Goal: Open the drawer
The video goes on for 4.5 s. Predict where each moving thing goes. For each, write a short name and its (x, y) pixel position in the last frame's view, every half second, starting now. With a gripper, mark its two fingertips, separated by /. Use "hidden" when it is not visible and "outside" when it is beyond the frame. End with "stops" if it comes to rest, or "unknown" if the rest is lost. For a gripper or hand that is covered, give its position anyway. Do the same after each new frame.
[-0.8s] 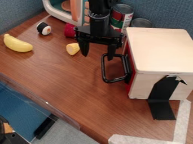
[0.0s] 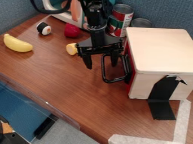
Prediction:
red-fronted wooden drawer: (148, 67) (147, 67) (146, 67) (145, 67) (140, 67) (131, 66) (122, 66) (119, 66) (115, 66) (113, 66)
black robot gripper: (90, 69)/(114, 67) (92, 71)/(111, 69) (95, 73)/(108, 72) (97, 76)/(105, 75) (91, 76)/(98, 75) (82, 75)/(89, 74) (71, 73)/(79, 73) (69, 73)/(76, 73) (65, 73)/(72, 73) (62, 72)/(70, 72)

